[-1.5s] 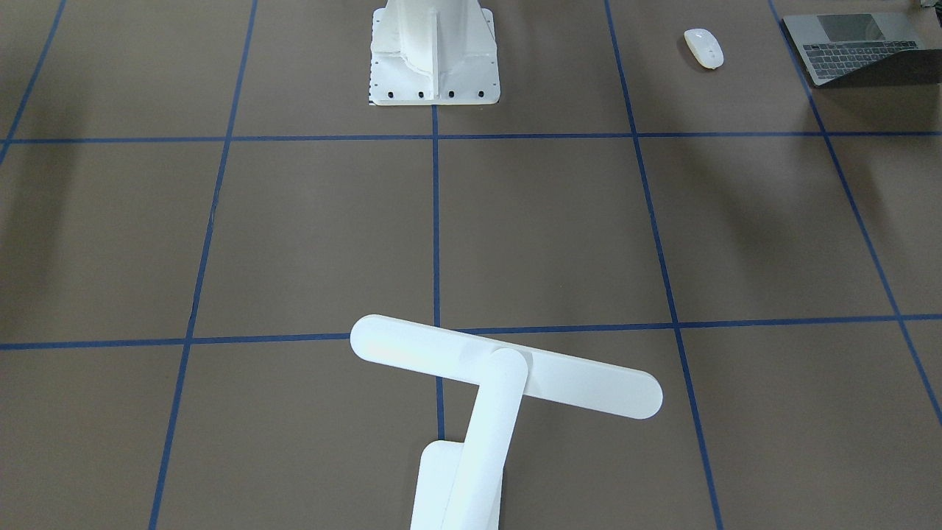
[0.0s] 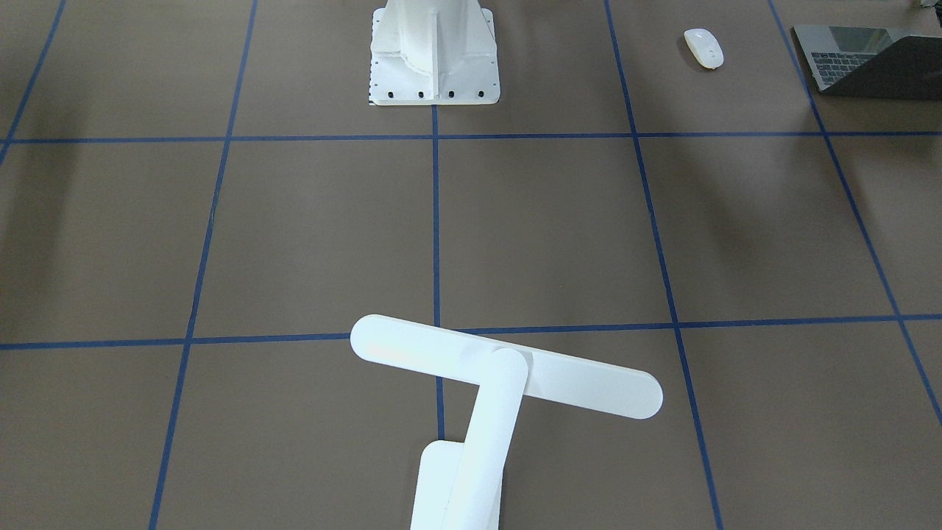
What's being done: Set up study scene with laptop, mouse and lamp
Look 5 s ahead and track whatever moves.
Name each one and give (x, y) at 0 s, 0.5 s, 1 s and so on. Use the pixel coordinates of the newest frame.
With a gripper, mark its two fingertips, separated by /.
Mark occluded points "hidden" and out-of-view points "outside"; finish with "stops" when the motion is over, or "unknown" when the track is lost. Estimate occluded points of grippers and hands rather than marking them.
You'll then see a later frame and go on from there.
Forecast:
grey laptop: (888, 62) (896, 82) (904, 103) (885, 130) (798, 174) (711, 218) (643, 237) (589, 238) (563, 254) (550, 276) (545, 284)
robot's left gripper: outside outside outside outside (895, 147)/(896, 151) (782, 198)/(783, 202) (689, 222)/(690, 226) (630, 227)/(631, 231) (602, 275)/(602, 279) (603, 311)/(603, 315) (595, 323)/(595, 326)

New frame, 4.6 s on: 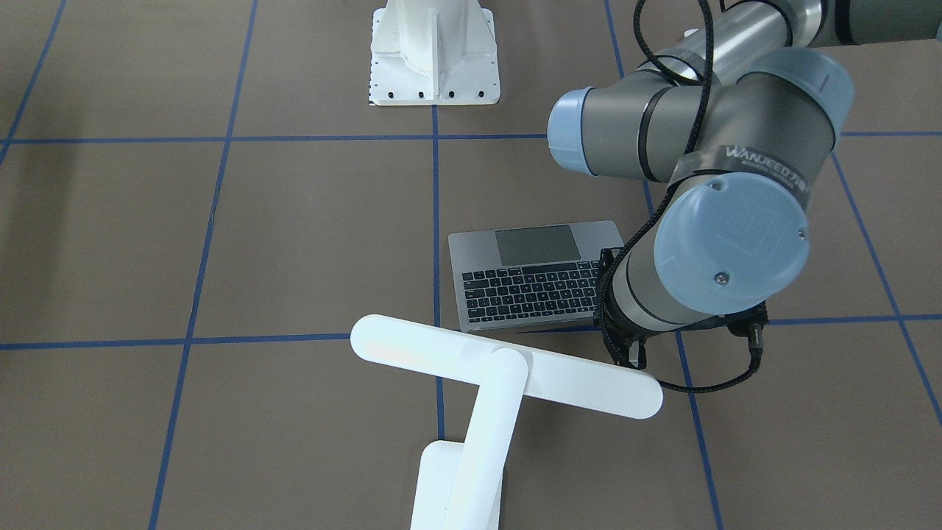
robot's left gripper: (602, 317)/(602, 321) (592, 322)/(592, 326) (577, 324)/(577, 328) (574, 330)/(574, 334) (576, 338)/(576, 342) (574, 339)/(574, 345) (578, 314)/(580, 373) (605, 297)/(610, 364) (652, 244)/(653, 308) (694, 205)/(674, 258) (704, 187)/(671, 230)

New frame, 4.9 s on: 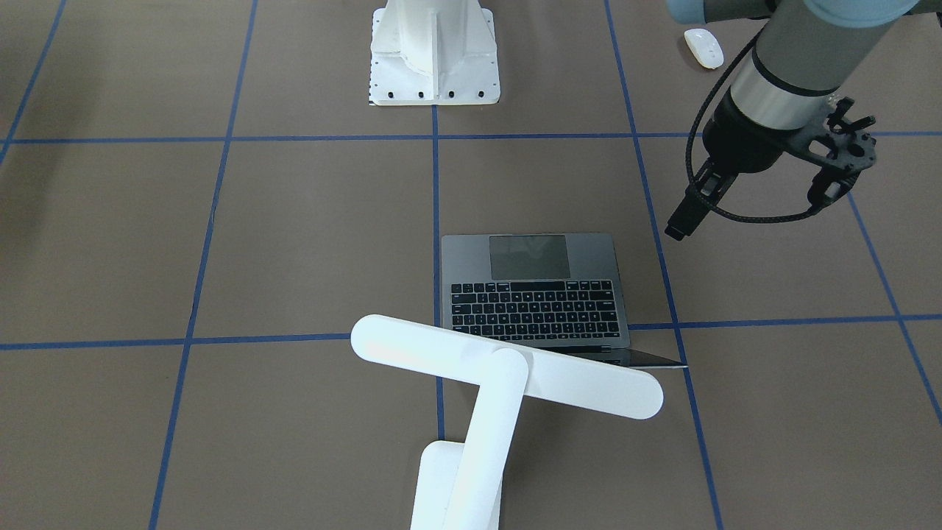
robot's left gripper: (706, 190)/(673, 235) (708, 186)/(670, 226) (704, 186)/(664, 223) (700, 187)/(659, 223) (692, 186)/(650, 221) (689, 181)/(646, 214) (689, 181)/(646, 214) (689, 182)/(646, 214) (690, 184)/(647, 217) (686, 184)/(642, 216) (683, 183)/(639, 215)

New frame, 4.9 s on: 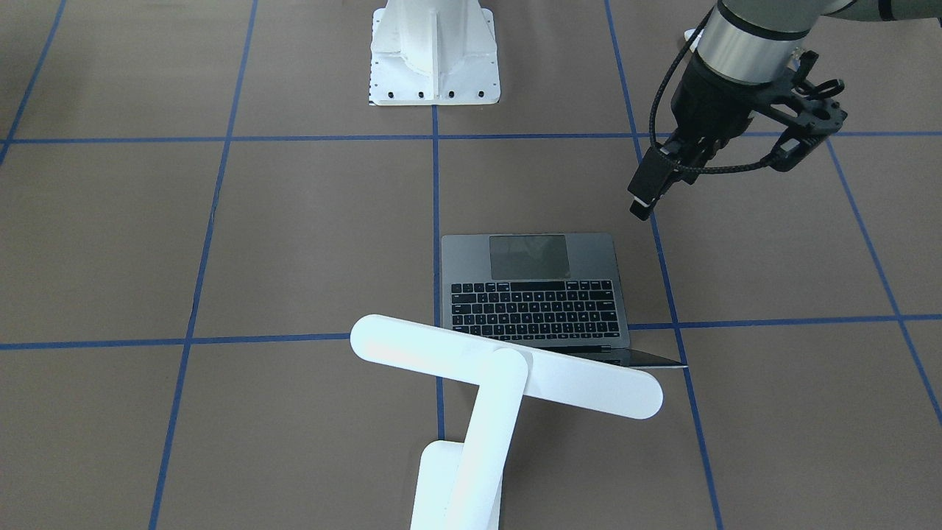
black mouse pad: hidden hidden (3, 124) (30, 127) (84, 116) (144, 119) (203, 131) (255, 150) (276, 192) (295, 223) (312, 230)
robot's left gripper: (683, 183)/(640, 215) (675, 184)/(631, 216) (668, 184)/(624, 215) (665, 184)/(620, 216) (666, 186)/(622, 217) (670, 187)/(626, 219) (674, 189)/(631, 221) (677, 191)/(635, 223) (682, 196)/(639, 227) (684, 201)/(641, 232) (684, 207)/(641, 239)
robot's right gripper: outside outside outside (4, 110)/(4, 110) (61, 93)/(61, 93) (160, 83)/(160, 83) (219, 103)/(219, 103) (245, 136)/(245, 136) (280, 183)/(279, 183) (310, 220)/(310, 220) (348, 235)/(347, 235)

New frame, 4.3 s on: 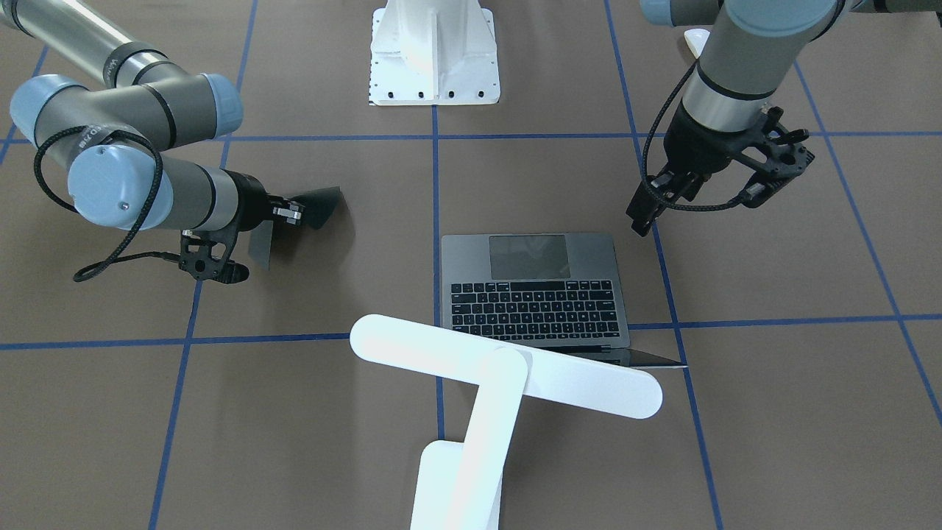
black mouse pad: (290, 221) (307, 228) (323, 235) (340, 242) (342, 245) (345, 248) (348, 250) stops
robot's left gripper: (684, 199)/(640, 231) (685, 204)/(642, 236) (684, 212)/(640, 244) (683, 214)/(640, 246) (683, 214)/(640, 246) (684, 215)/(641, 247) stops
robot's right gripper: (296, 209)/(296, 209) (337, 232)/(337, 232) (361, 242)/(360, 242) (367, 254)/(367, 254) (366, 261)/(366, 261) (373, 263)/(373, 263) (377, 265)/(377, 265) (376, 266)/(375, 266) (373, 267)/(373, 267) (370, 268)/(370, 268) (384, 280)/(350, 267)

